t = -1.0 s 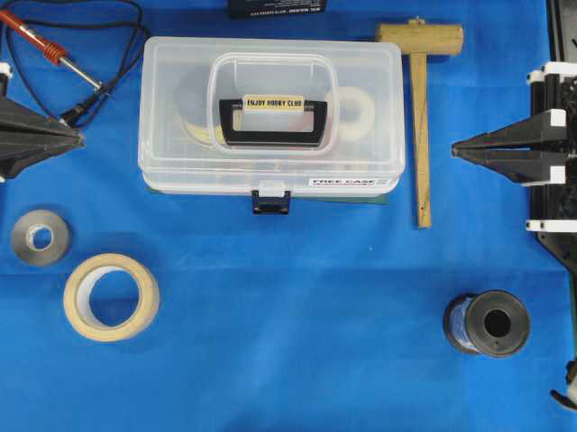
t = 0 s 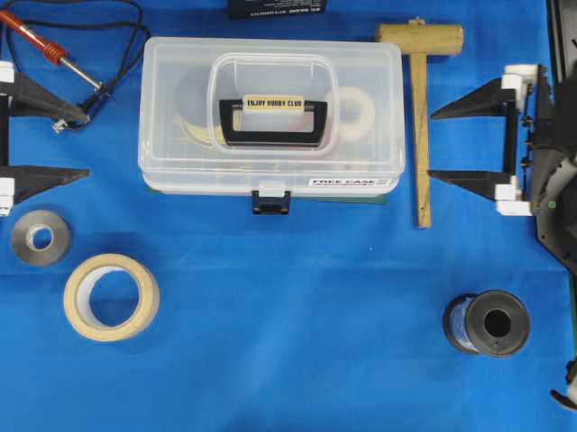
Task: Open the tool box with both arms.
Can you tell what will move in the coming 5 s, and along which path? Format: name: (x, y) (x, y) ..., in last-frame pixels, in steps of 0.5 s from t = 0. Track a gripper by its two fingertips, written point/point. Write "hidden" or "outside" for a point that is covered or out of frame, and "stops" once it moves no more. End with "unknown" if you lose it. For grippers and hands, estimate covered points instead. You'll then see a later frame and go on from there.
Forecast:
clear plastic tool box lid: (271, 110) (271, 110) (271, 110) (271, 109) (271, 102) (270, 94) (270, 85) (271, 61) (272, 25) (272, 9) (273, 3)
robot's left gripper: (81, 115)/(81, 180) (101, 110)/(105, 173) (129, 101)/(138, 161) (134, 101)/(142, 161) (131, 81)/(140, 143) (120, 59)/(132, 124) (116, 48)/(130, 115) (104, 4)/(125, 69) outside/(126, 29) outside outside
robot's right gripper: (434, 179)/(440, 112) (417, 169)/(427, 110) (400, 158)/(411, 100) (399, 156)/(411, 98) (402, 148)/(415, 88) (407, 137)/(421, 75) (410, 126)/(426, 64) (418, 77)/(442, 17) (420, 37)/outside (416, 3)/outside outside

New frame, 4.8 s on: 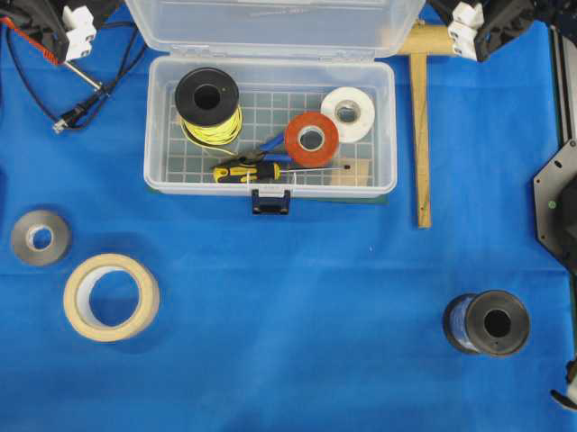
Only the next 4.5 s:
robot's left gripper: outside outside outside (92, 17)/(113, 80) (86, 100)/(87, 171) (56, 119)/(54, 187) (58, 130)/(54, 197) (58, 130)/(54, 196) (58, 130)/(54, 197) (58, 137)/(52, 204)
robot's right gripper: outside outside outside (410, 87)/(433, 29) (412, 168)/(419, 102) (466, 188)/(471, 127) (464, 192)/(469, 131) stops

